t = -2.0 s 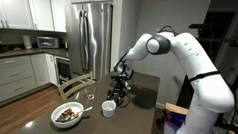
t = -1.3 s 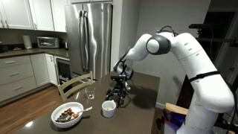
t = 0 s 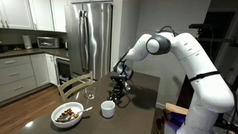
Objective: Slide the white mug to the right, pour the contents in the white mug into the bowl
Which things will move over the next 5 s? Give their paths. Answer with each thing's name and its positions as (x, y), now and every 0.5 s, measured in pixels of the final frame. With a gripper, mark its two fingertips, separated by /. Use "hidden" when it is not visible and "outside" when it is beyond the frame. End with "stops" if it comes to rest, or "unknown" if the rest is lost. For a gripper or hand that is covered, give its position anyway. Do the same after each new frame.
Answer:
white mug: (108, 109) (108, 109) (107, 109) (106, 109) (106, 108) (105, 108) (105, 108) (104, 107) (104, 106) stops
gripper: (113, 103)/(111, 103) (113, 103)/(111, 103) (112, 102)/(110, 102) (111, 101)/(109, 101) (110, 100)/(108, 100) (110, 100)/(108, 100) (110, 100)/(108, 100) (109, 99)/(107, 99) (108, 98)/(106, 97) stops

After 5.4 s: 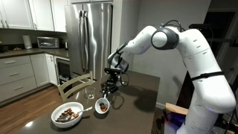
white mug: (102, 105) (101, 105) (100, 103) (99, 100) (97, 98) (94, 98) (91, 99) (89, 101) (86, 103) (86, 105) (85, 105)
gripper: (106, 97)/(104, 96) (105, 96)/(103, 96) (104, 95)/(102, 94) (103, 92)/(101, 92) (101, 90)/(99, 90) (99, 89)/(97, 89) (96, 90)/(94, 90) (93, 92)/(91, 92) (92, 94)/(89, 93) (92, 95)/(89, 95) (90, 97)/(88, 96)

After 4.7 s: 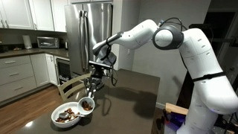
white mug: (86, 105) (85, 105) (83, 104) (81, 106) (79, 108) (77, 107) (74, 106) (71, 106) (69, 107) (68, 107) (66, 108)
gripper: (91, 96)/(89, 95) (90, 96)/(87, 96) (89, 95)/(86, 94) (86, 97)/(83, 97) (85, 99)/(82, 98) (83, 98)/(81, 98) (80, 99)/(77, 98) (77, 100)/(74, 99) (75, 101)/(72, 100) (74, 102)/(72, 101) (72, 102)/(69, 101)

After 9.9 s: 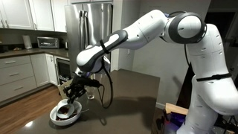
white mug: (66, 109) (68, 109) (71, 110) (73, 110) (74, 111) (77, 112) (76, 111) (72, 108) (71, 108) (71, 109) (72, 110)
white bowl: (66, 113) (67, 114) (67, 114) (67, 114) (68, 115) (70, 116) stops
metal spoon: (72, 115) (75, 115) (76, 115) (77, 115) (78, 117) stops
gripper: (71, 103)/(69, 103) (74, 103)/(71, 103) (76, 104)/(74, 104) (78, 104)/(75, 104) (79, 105)/(77, 105) (81, 106)/(79, 106) (82, 104)/(80, 104) (78, 102)/(75, 102) (77, 102)/(74, 102) (78, 105)/(76, 105) (78, 105)/(75, 105)

